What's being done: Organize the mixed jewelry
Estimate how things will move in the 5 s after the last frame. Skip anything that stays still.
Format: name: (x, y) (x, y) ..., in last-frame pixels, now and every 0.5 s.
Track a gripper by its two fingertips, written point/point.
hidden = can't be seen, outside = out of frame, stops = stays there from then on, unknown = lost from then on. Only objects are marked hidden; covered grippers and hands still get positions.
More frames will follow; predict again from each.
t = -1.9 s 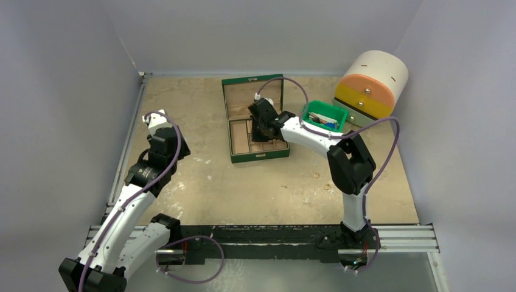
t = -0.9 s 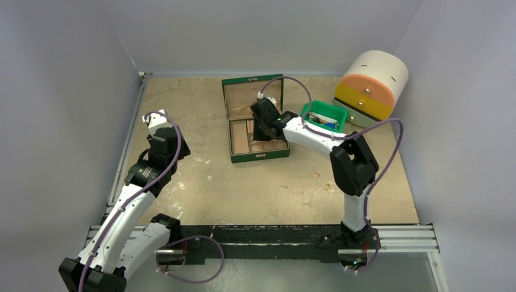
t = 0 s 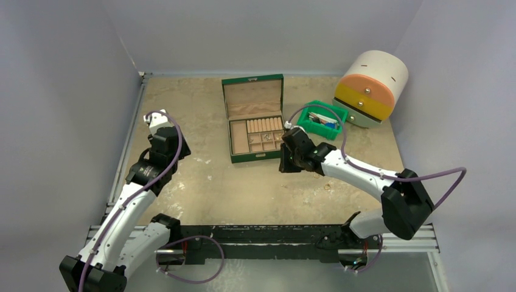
robot's right gripper: (280, 169)/(284, 169) (284, 181)/(288, 180) (284, 184)/(288, 183) (283, 186)/(287, 186) (282, 187)/(285, 186) (282, 185)/(285, 185) (281, 184)/(285, 184) (282, 183)/(283, 183) (283, 183)/(283, 183) (280, 174)/(280, 174) (263, 147)/(263, 147)

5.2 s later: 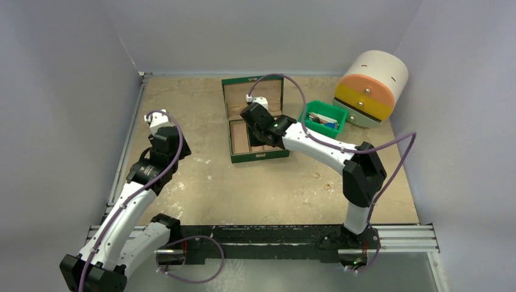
robot's right gripper: (255, 140)/(255, 140) (255, 135)/(256, 135) (252, 136)/(255, 135) (264, 137)/(268, 137) (294, 158)/(297, 158) (320, 175)/(323, 176) (326, 180)/(329, 181) (329, 182)/(332, 184) (329, 182)/(332, 184) (328, 183)/(330, 184) (327, 184)/(327, 184)

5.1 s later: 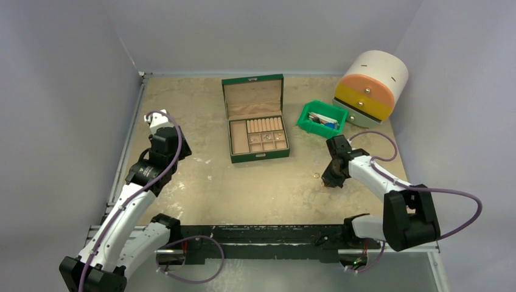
thick gold ring: (325, 186) (317, 178) (298, 170) (268, 166) (254, 167) (240, 168) (237, 169) (236, 169) (236, 170) (237, 168) (239, 162)
robot's left gripper: (173, 146)/(184, 143) (173, 146)/(184, 143) (189, 145)/(200, 142) (208, 154)/(219, 152) (223, 164)/(230, 163) (232, 168)/(237, 167) (233, 168)/(237, 167) (234, 168)/(236, 167) (236, 168)/(236, 168) (233, 167)/(234, 166) (238, 159)/(238, 159)
robot's right gripper: (326, 185)/(326, 185) (320, 174)/(320, 174) (299, 166)/(299, 166) (267, 164)/(267, 164) (249, 164)/(249, 164) (240, 166)/(240, 166) (240, 167)/(240, 167) (240, 168)/(240, 168) (240, 169)/(240, 169) (241, 167)/(244, 166) (250, 161)/(256, 159)

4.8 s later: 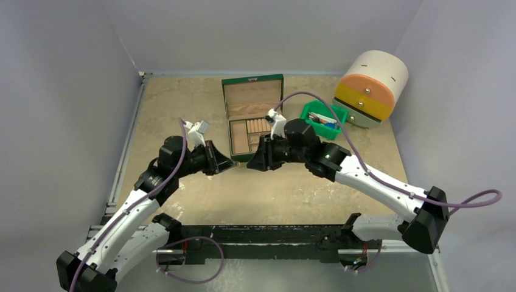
thick gold ring: (238, 165) (243, 157) (242, 157) (242, 158) (242, 159) (242, 158) (244, 156) (254, 143) (264, 137) hidden hidden
robot's left gripper: (235, 163)/(236, 163) (241, 155)/(241, 155) (240, 155)/(240, 155) (240, 156)/(241, 156) (240, 156)/(240, 157) (240, 156)/(240, 156) (237, 154)/(240, 156) (217, 151)/(226, 151) (208, 147)/(219, 147) (205, 146)/(216, 147) (204, 146)/(216, 147)
robot's right gripper: (248, 165)/(253, 163) (245, 160)/(248, 157) (244, 159)/(245, 155) (244, 157)/(245, 156) (244, 157)/(245, 156) (245, 156)/(245, 156) (248, 154)/(248, 154) (259, 138)/(259, 138) (267, 133)/(267, 133) (262, 123)/(262, 123) (259, 121)/(259, 121)

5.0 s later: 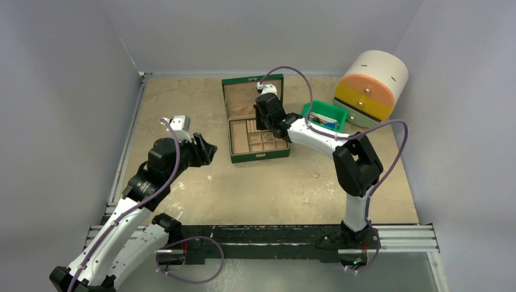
robot's right gripper: (259, 121)/(259, 121) (260, 123)/(260, 123) (260, 125)/(260, 125) (258, 124)/(261, 124) (259, 120)/(266, 120) (276, 130)/(284, 131) (308, 158)/(315, 159) (317, 168)/(324, 169) (318, 171)/(323, 172) stops

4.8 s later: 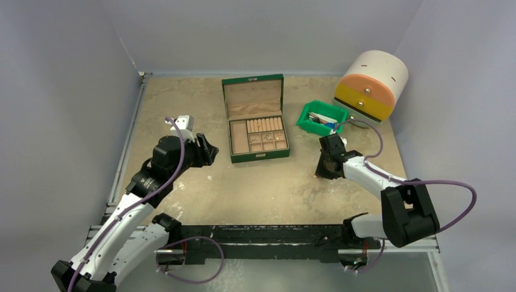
thin gold ring: (316, 175) (315, 174) (314, 174) (311, 173) (304, 175) (293, 176) (273, 171) (254, 167) (248, 163) (243, 159) (241, 158)
robot's left gripper: (205, 148)/(217, 148) (205, 149)/(217, 149) (205, 149)/(217, 149) (205, 149)/(217, 149) (205, 149)/(217, 149) (206, 150)/(217, 150) (210, 153)/(221, 153) (223, 157)/(231, 156) (232, 157)/(237, 156) (235, 157)/(239, 156) (236, 157)/(240, 156)
robot's right gripper: (318, 174)/(321, 175) (316, 173)/(318, 174) (315, 174)/(316, 174) (313, 173)/(314, 173) (305, 172)/(305, 172) (299, 179)/(299, 179) (275, 168)/(275, 168) (255, 165)/(255, 165) (247, 160)/(247, 160) (245, 160)/(245, 160) (243, 159)/(243, 159)

